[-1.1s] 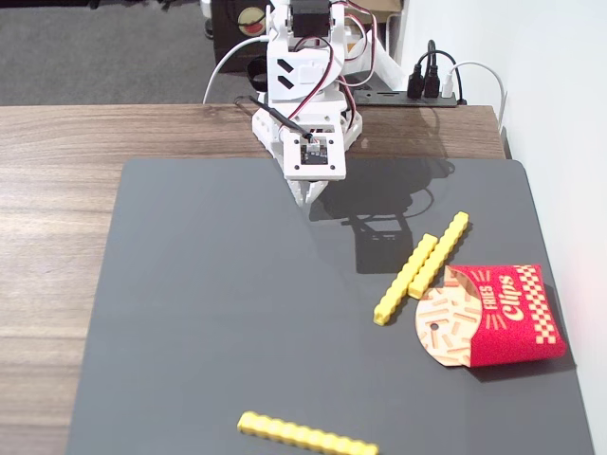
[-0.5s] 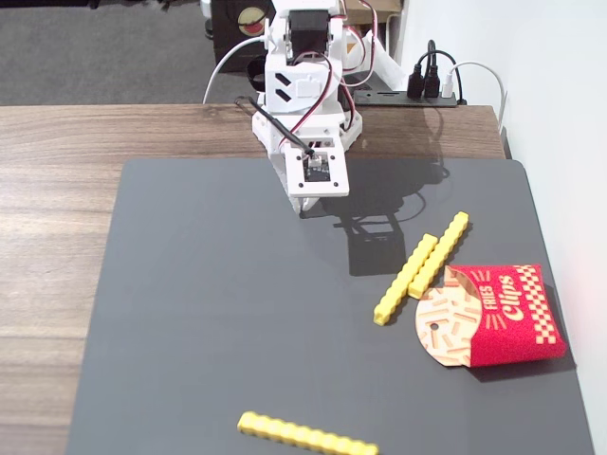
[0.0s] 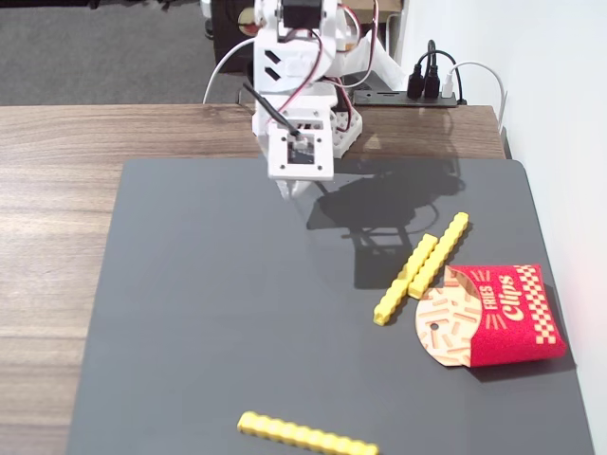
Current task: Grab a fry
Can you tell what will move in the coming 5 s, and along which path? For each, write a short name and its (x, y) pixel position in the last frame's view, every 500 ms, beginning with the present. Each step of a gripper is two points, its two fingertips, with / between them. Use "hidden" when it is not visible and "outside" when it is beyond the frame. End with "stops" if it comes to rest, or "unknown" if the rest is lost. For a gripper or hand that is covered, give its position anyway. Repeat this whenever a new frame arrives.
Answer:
yellow crinkle fry: (308, 436) (308, 436) (308, 436) (308, 436) (308, 436) (308, 436) (308, 436) (308, 436) (308, 436) (302, 441) (294, 440)
gripper: (288, 196)/(288, 196) (254, 195)/(254, 195) (213, 231)/(213, 231) (192, 296)/(193, 296) (206, 348)/(210, 347) (212, 384)/(220, 379) (235, 421)/(274, 402) (247, 432)/(286, 413) (249, 435)/(288, 416) (252, 429)/(266, 422) (256, 418)/(264, 415)

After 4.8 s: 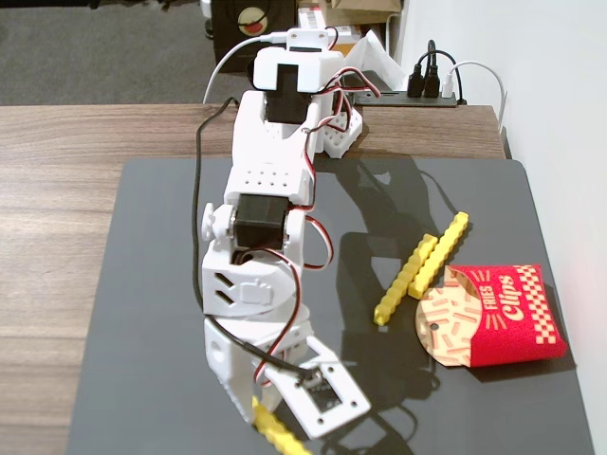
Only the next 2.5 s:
yellow crinkle fry: (294, 447) (293, 430) (292, 390) (317, 320) (325, 261) (330, 248)
gripper: (252, 424)/(260, 420) (259, 405)/(267, 401) (271, 358)/(280, 357) (303, 286)/(312, 286) (311, 225)/(320, 224) (318, 215)/(326, 215)

